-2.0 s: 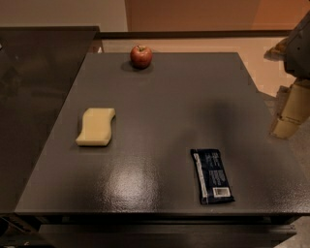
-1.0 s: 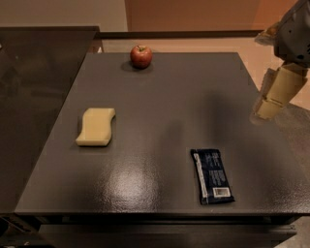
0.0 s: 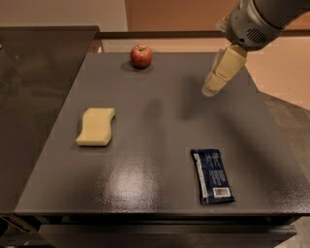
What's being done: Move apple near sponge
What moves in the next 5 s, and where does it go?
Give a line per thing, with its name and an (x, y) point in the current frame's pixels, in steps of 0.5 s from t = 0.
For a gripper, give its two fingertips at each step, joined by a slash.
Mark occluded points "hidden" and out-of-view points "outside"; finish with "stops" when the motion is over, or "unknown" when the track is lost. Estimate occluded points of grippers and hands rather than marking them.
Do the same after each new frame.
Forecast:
robot gripper: (208, 93)/(217, 26) (193, 86)/(205, 26) (179, 80)/(193, 27) (165, 75)/(182, 29) (153, 72)/(170, 33) (146, 73)/(166, 36) (139, 73)/(161, 39) (134, 69)/(157, 37) (130, 67)/(154, 36) (128, 67)/(147, 40) (131, 65)/(137, 51)

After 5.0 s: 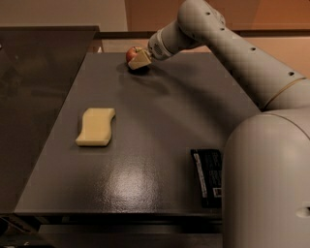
red apple: (137, 58) (139, 57) (141, 56) (143, 58) (145, 63) (141, 74) (137, 85) (132, 92) (128, 97) (125, 101) (126, 106)
robot gripper: (131, 65)/(137, 51) (134, 65)/(140, 50) (137, 64)/(143, 49) (140, 66)/(145, 50) (143, 72)/(148, 55) (141, 84)/(145, 65) (139, 95)/(141, 76) (134, 103)/(136, 82) (131, 109)/(132, 87) (129, 112)/(130, 90) (130, 122)/(132, 85)

